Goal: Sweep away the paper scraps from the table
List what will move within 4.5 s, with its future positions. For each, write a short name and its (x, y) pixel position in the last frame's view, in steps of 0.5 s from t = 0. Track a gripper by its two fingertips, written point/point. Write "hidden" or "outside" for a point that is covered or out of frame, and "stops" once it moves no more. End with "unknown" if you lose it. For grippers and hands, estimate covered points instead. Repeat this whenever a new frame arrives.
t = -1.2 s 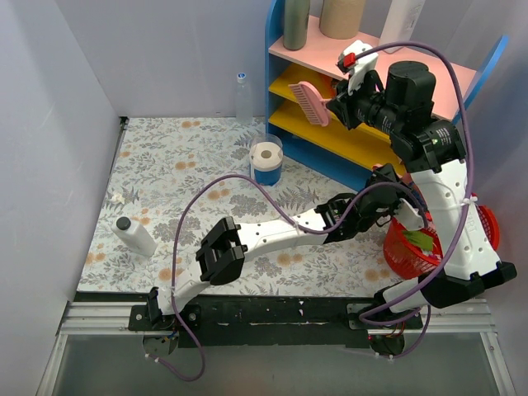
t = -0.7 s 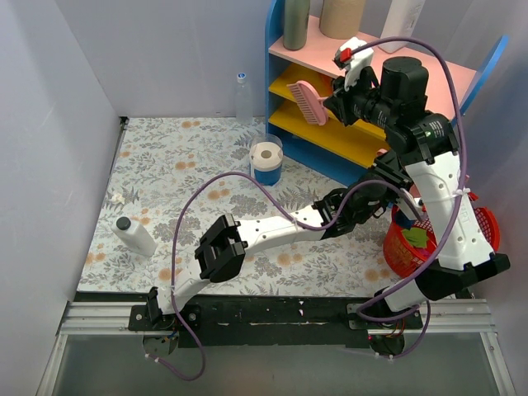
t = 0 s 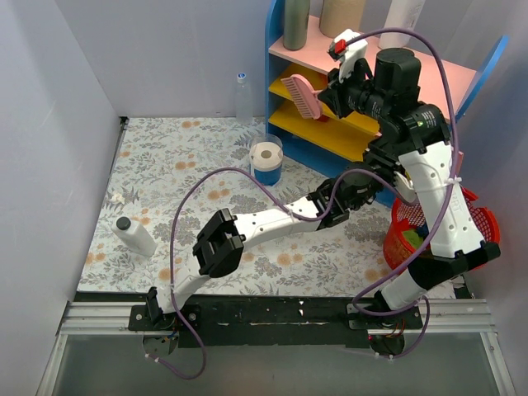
pink hand brush: (308, 97) (297, 80) (300, 136) (311, 188) hidden (305, 218) (305, 234) stops
pink dustpan: (431, 158) (318, 122) (245, 221) (229, 247) (220, 209) (223, 214) (219, 220) stops
blue paper scrap: (427, 233) (434, 242) (435, 242) hidden (436, 243) (436, 243) (436, 243) hidden hidden hidden
robot's left gripper: (391, 132)/(391, 139) (279, 119)/(281, 127) (210, 218)/(214, 226) (195, 253)/(199, 260) (195, 219)/(202, 223) (201, 229)/(208, 232) (195, 232)/(208, 238) (192, 201)/(219, 213) (186, 162)/(216, 172) unknown
robot's right gripper: (321, 93)/(323, 92) (316, 77)/(317, 76) (311, 130)/(312, 128) (317, 185)/(318, 183) (322, 193)/(322, 191) (315, 215)/(315, 214) (315, 251)/(314, 236) (295, 227)/(302, 202) (294, 169)/(317, 148) unknown

